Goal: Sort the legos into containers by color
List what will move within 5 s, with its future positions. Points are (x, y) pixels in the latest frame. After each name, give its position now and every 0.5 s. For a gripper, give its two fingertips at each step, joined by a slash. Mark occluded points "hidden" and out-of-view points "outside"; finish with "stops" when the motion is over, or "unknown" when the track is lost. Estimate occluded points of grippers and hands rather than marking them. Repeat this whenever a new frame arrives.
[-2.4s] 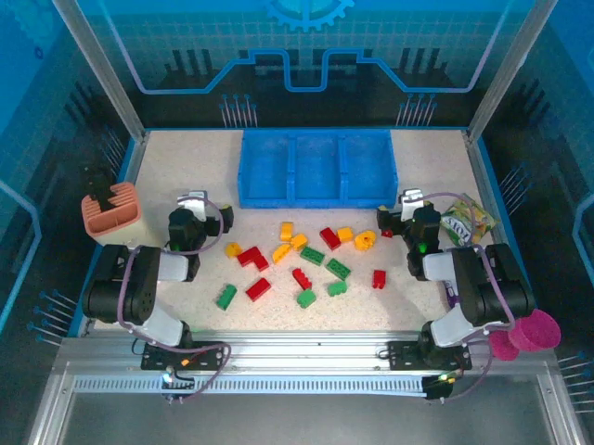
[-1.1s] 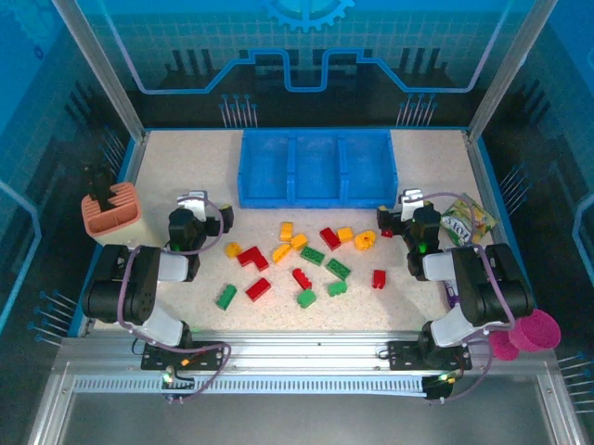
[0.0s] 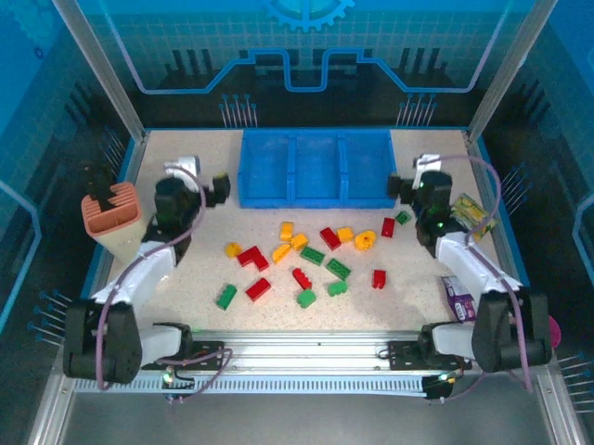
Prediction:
small green lego brick: (403, 218) (403, 218) (403, 218) (404, 218) (406, 219) (408, 216) hidden hidden (367, 168) stops
robot's left gripper: (189, 176)/(222, 176) (206, 151)/(242, 156) (212, 156)/(246, 161) (212, 156)/(246, 160) (210, 157)/(245, 162) (209, 156)/(244, 161) (212, 157)/(246, 162) (213, 160)/(247, 165) (213, 164)/(247, 168) (217, 165)/(250, 169) (220, 167)/(252, 171)
robot's right gripper: (397, 177)/(432, 178) (404, 194)/(434, 205) (396, 213)/(419, 222) (397, 215)/(415, 221) (400, 218)/(412, 222) (404, 221)/(413, 223) (393, 187)/(403, 187) (368, 159)/(377, 158) (361, 160)/(374, 158) (375, 185)/(397, 184) (380, 222)/(404, 226)

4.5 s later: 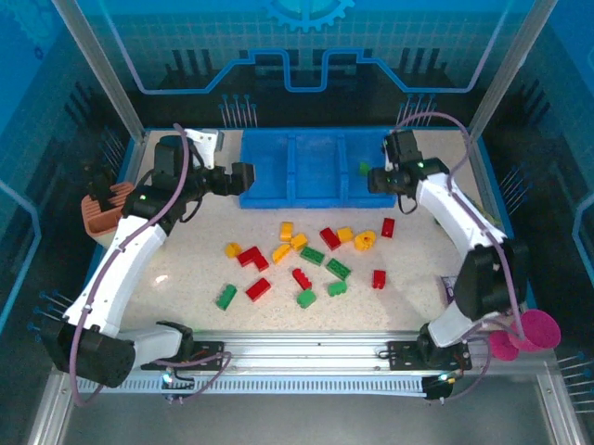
red lego brick: (388, 227) (388, 227) (390, 228) hidden hidden hidden hidden (314, 172) stops
robot's left gripper: (217, 165)/(250, 169) (220, 167)/(252, 171) (219, 168)/(252, 172) (218, 169)/(251, 173) (217, 170)/(250, 174) (214, 173)/(248, 177) (212, 175)/(246, 180) (211, 174)/(245, 179) (211, 170)/(245, 175) (217, 172)/(250, 177) (218, 172)/(251, 177)
robot's right gripper: (375, 183)/(396, 183) (380, 222)/(404, 226) (383, 227)/(397, 231) (385, 228)/(393, 229) (346, 160)/(355, 158) (308, 160)/(315, 157) (305, 170)/(313, 165) (307, 168)/(318, 162) (356, 207)/(370, 204) (375, 267)/(398, 267) (373, 276)/(389, 278)

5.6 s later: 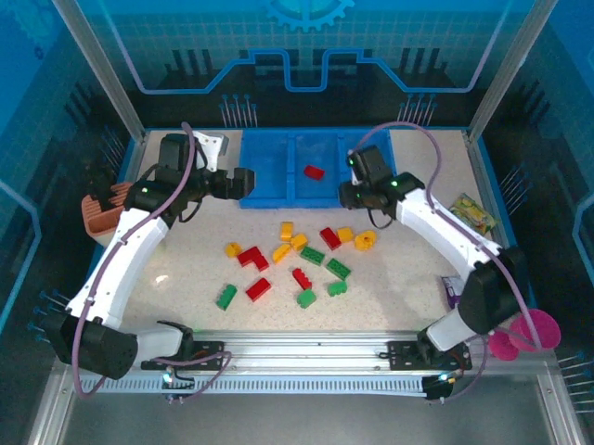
red lego brick: (330, 238) (330, 238) (330, 238) (330, 238) (330, 238) (330, 238) (330, 238) (326, 224) (316, 189) (309, 172) (307, 174)
robot's right gripper: (346, 195)/(356, 194) (318, 176)/(327, 173) (309, 179)/(317, 176) (306, 185)/(318, 179) (315, 200)/(327, 193) (316, 229)/(329, 220) (320, 239)/(331, 231) (323, 236)/(330, 232) (310, 170)/(318, 166) (309, 165)/(317, 161) (311, 165)/(323, 159)

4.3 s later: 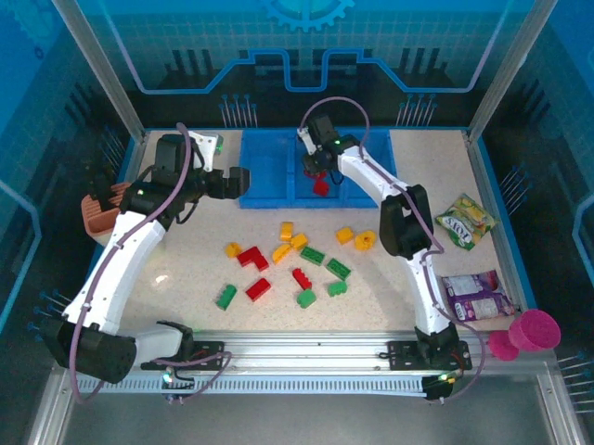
long yellow lego brick: (281, 252) (281, 252) (281, 252) (281, 252) hidden hidden hidden hidden hidden (265, 179) (265, 179)
robot's left gripper: (210, 171)/(244, 176) (213, 172)/(247, 176) (244, 171)/(270, 176) (269, 220)/(294, 231) (270, 250)/(287, 259) (277, 254)/(283, 257) (265, 192)/(272, 194) (255, 170)/(262, 171) (258, 167)/(266, 168) (251, 148)/(267, 151) (199, 163)/(223, 167)
robot's right gripper: (310, 166)/(317, 162) (309, 170)/(320, 164) (322, 175)/(336, 168) (349, 213)/(365, 206) (361, 227)/(380, 221) (356, 233)/(389, 221) (355, 233)/(387, 221) (349, 234)/(378, 222) (318, 269)/(343, 255) (298, 280)/(320, 267) (291, 282)/(307, 271)

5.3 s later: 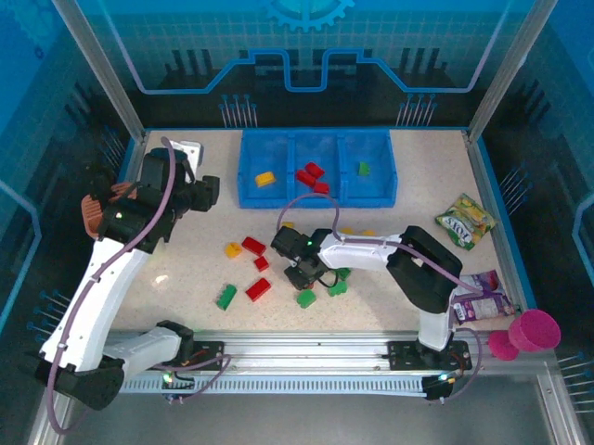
long red lego brick: (303, 280) hidden hidden hidden (322, 180) hidden (322, 180) stops
robot's left gripper: (184, 178)/(210, 182) (180, 191)/(209, 196) (183, 187)/(214, 194) (186, 188)/(219, 195) (186, 184)/(220, 191) (187, 182)/(222, 190) (191, 183)/(225, 191) stops
robot's right gripper: (300, 281)/(307, 275) (306, 217)/(313, 213) (307, 163)/(314, 160) (313, 166)/(321, 163) (306, 173)/(317, 167) (304, 239)/(323, 214) (304, 261)/(320, 235) (311, 260)/(319, 246) (321, 250)/(326, 243) (364, 180)/(373, 176) (353, 158)/(361, 155)

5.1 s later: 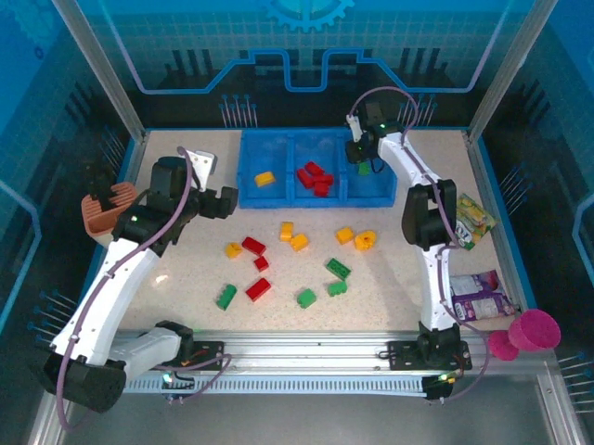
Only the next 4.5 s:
long green lego brick: (338, 269) (338, 269) (338, 269) (338, 269) (338, 269) (337, 269) (351, 232) (360, 192) (362, 184) (364, 186)
robot's right gripper: (351, 157)/(359, 155) (348, 158)/(361, 155) (354, 169)/(368, 165) (337, 254)/(356, 245) (330, 266)/(346, 257) (330, 273)/(341, 266) (342, 246)/(350, 241) (356, 185)/(365, 183) stops

